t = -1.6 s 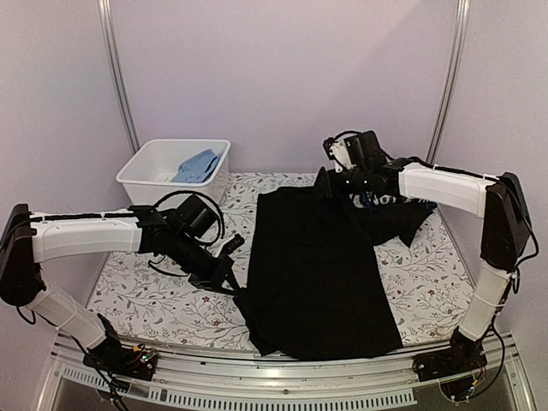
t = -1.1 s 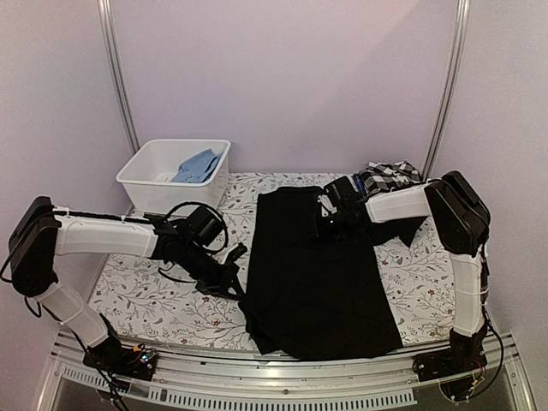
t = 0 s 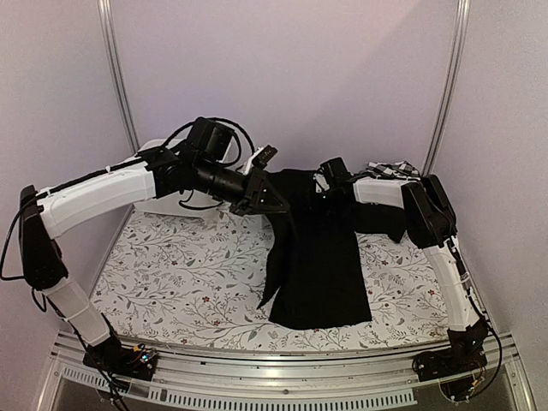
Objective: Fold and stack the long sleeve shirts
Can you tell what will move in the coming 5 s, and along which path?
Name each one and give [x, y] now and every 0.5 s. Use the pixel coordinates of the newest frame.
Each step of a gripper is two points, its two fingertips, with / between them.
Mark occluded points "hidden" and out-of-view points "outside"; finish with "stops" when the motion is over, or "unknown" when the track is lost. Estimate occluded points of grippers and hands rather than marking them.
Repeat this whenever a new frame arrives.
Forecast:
black long sleeve shirt: [319, 250] [310, 253] [303, 255] [301, 253] [299, 250] [301, 247] [302, 250] [307, 249] [309, 249] [313, 250] [313, 256]
robot's left gripper: [287, 208]/[287, 208] [231, 273]/[231, 273] [204, 283]/[204, 283] [192, 276]/[192, 276] [186, 279]/[186, 279] [206, 244]/[206, 244] [191, 270]/[191, 270] [227, 294]/[227, 294] [256, 300]/[256, 300] [264, 307]/[266, 307] [259, 292]/[270, 294]
robot's right gripper: [305, 209]/[305, 209] [305, 209]/[305, 209] [304, 160]/[305, 160] [309, 135]/[309, 135] [319, 92]/[319, 92] [303, 133]/[303, 133] [300, 133]/[301, 133] [313, 99]/[314, 99] [325, 98]/[326, 98] [329, 91]/[329, 91] [315, 165]/[315, 165]

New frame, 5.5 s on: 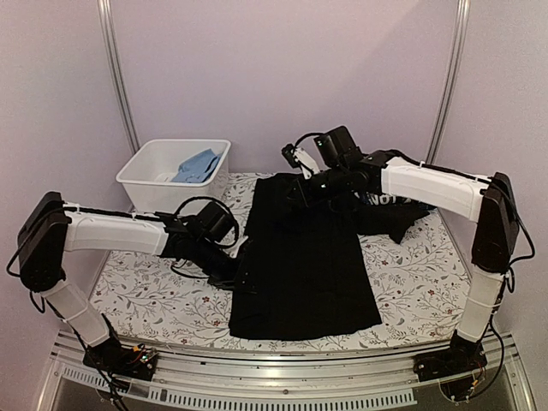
black long sleeve shirt: [313, 259] [313, 259] [313, 259] [313, 259] [313, 259] [313, 259] [313, 259] [313, 259] [309, 259] [298, 261] [294, 261]
robot's left gripper: [254, 290]/[258, 290] [243, 324]/[245, 324] [231, 311]/[234, 311] [224, 302]/[228, 302] [224, 298]/[232, 297] [225, 295]/[234, 293] [223, 299]/[238, 294] [227, 320]/[238, 316] [231, 322]/[231, 322] [204, 318]/[204, 318] [203, 304]/[216, 302]
robot's right gripper: [284, 199]/[285, 199] [271, 225]/[272, 225] [266, 271]/[266, 270] [259, 282]/[262, 280] [258, 291]/[266, 287] [251, 291]/[254, 290] [257, 315]/[260, 313] [260, 302]/[265, 299] [266, 288]/[274, 284] [296, 285]/[306, 282] [311, 298]/[325, 293]

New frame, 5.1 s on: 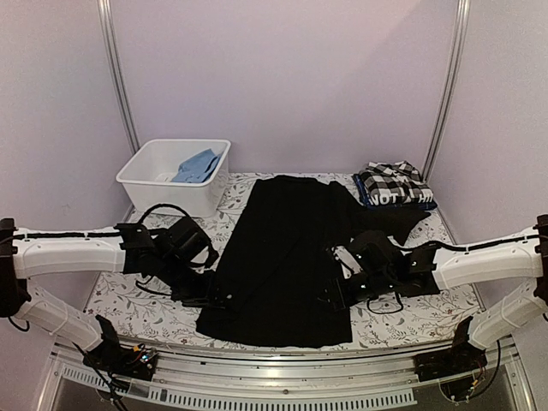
black long sleeve shirt: [294, 261] [294, 261] [294, 261] [294, 261] [293, 261] [292, 260] [291, 258] [289, 257] [287, 256] [278, 256] [272, 258]
robot's left gripper: [213, 306]/[226, 305] [261, 303]/[274, 305] [325, 284]/[338, 287] [346, 313]/[359, 320] [347, 337]/[356, 344] [349, 334]/[349, 334] [339, 309]/[339, 309] [329, 308]/[329, 308] [315, 307]/[315, 307] [295, 311]/[295, 311] [270, 319]/[270, 319]
robot's right gripper: [313, 300]/[327, 295] [345, 267]/[362, 271] [405, 212]/[421, 226] [405, 211]/[420, 225] [406, 205]/[420, 219] [406, 205]/[421, 219] [402, 217]/[415, 228] [399, 222]/[409, 231] [401, 199]/[401, 199] [349, 138]/[349, 138] [299, 166]/[299, 166]

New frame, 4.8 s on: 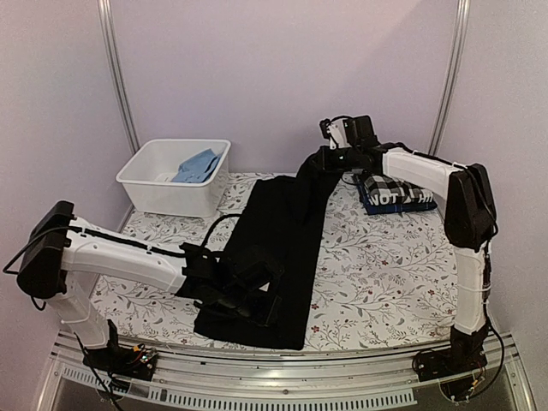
black long sleeve shirt: [273, 257] [271, 259] [270, 260] [269, 262] [268, 265] stops
robot's left gripper: [276, 318]/[276, 318] [269, 319]/[269, 319] [263, 325]/[263, 325] [248, 309]/[263, 310] [238, 280]/[254, 279] [239, 277]/[254, 276] [234, 271]/[250, 269] [231, 271]/[247, 269] [231, 271]/[247, 270] [231, 273]/[246, 271] [228, 274]/[243, 272]
robot's right gripper: [310, 161]/[310, 161] [300, 166]/[300, 166] [305, 163]/[307, 164] [268, 188]/[281, 188] [280, 213]/[293, 212] [312, 208]/[323, 205] [303, 231]/[317, 219] [306, 226]/[318, 215] [303, 222]/[305, 219] [292, 217]/[292, 217] [267, 226]/[267, 226]

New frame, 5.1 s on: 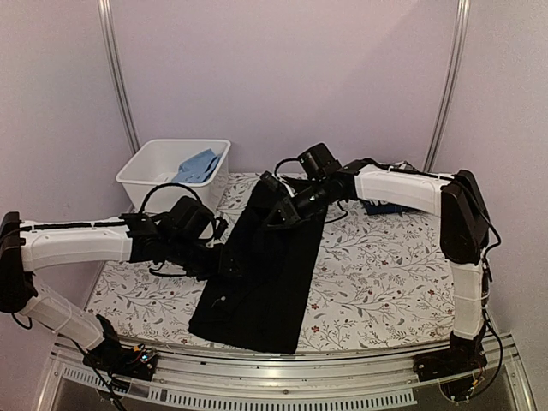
robot's left gripper: [227, 274]/[242, 272] [226, 275]/[241, 274] [238, 285]/[252, 283] [252, 283]/[262, 282] [260, 275]/[260, 275] [255, 278]/[255, 278] [255, 292]/[255, 292] [260, 316]/[260, 316] [259, 323]/[260, 323] [258, 320]/[260, 321] [242, 273]/[256, 275]
robot's right gripper: [264, 229]/[264, 229] [283, 262]/[285, 264] [289, 257]/[303, 259] [280, 270]/[292, 271] [286, 276]/[287, 276] [287, 297]/[287, 297] [285, 306]/[290, 307] [292, 306]/[297, 306] [288, 311]/[297, 311] [310, 260]/[318, 262] [306, 207]/[313, 209]

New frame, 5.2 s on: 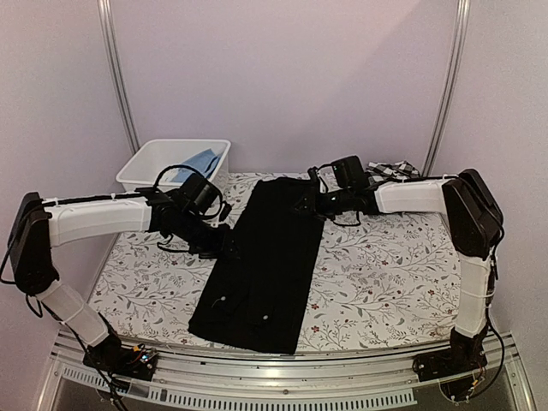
robot's left gripper: [227, 256]/[240, 255] [200, 290]/[214, 287] [217, 310]/[220, 310] [219, 318]/[227, 316] [227, 272]/[236, 270] [252, 238]/[261, 236] [252, 233]/[262, 229] [256, 237]/[265, 234] [260, 238]/[266, 235] [265, 235]/[266, 235] [263, 239]/[263, 239]
robot's right gripper: [291, 211]/[296, 213] [264, 232]/[267, 233] [266, 238]/[271, 239] [276, 237]/[284, 238] [286, 274]/[293, 276] [296, 281]/[304, 283] [308, 178]/[316, 181] [303, 193]/[311, 197] [300, 192]/[306, 195] [300, 194]/[302, 196] [305, 190]/[305, 190]

